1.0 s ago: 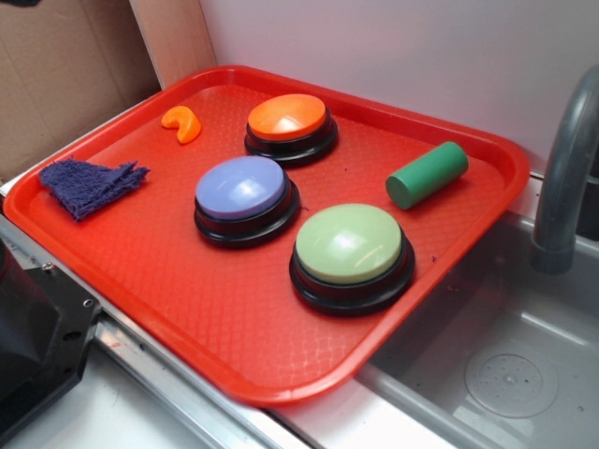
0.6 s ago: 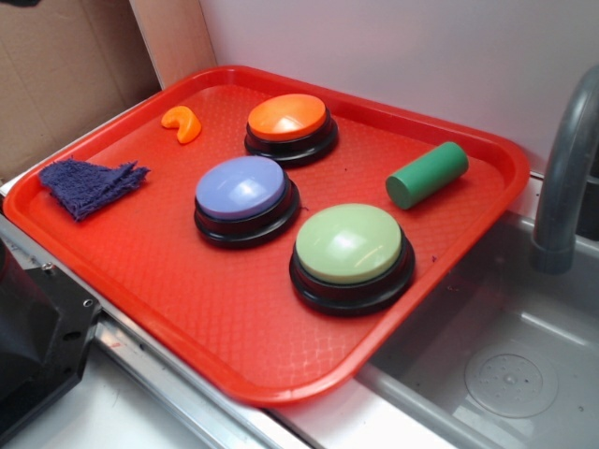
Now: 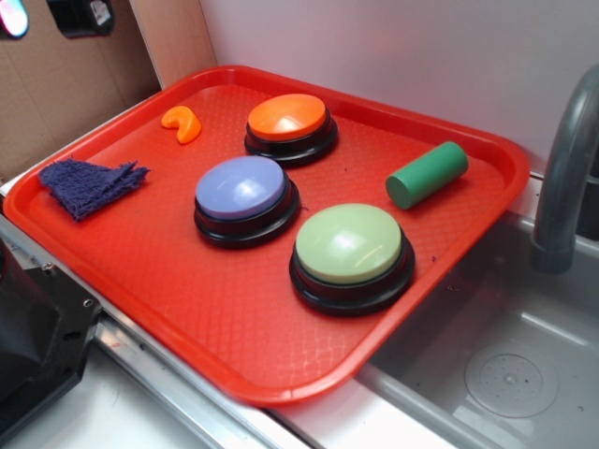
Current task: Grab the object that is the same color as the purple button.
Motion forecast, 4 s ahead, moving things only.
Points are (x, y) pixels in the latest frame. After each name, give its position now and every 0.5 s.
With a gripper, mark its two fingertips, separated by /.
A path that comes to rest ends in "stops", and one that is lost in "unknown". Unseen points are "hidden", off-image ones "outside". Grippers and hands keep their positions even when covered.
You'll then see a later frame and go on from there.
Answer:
dark purple cloth: (90, 186) (90, 186) (90, 186) (90, 186) (90, 186) (95, 181) (102, 186) (64, 115) (41, 73)
robot's right gripper: (15, 39)/(85, 37) (2, 91)/(78, 72) (38, 163)/(104, 136) (45, 199)/(105, 169) (44, 199)/(104, 169) (56, 205)/(111, 176) (82, 190)/(119, 178) (63, 130)/(97, 131) (65, 65)/(88, 69)

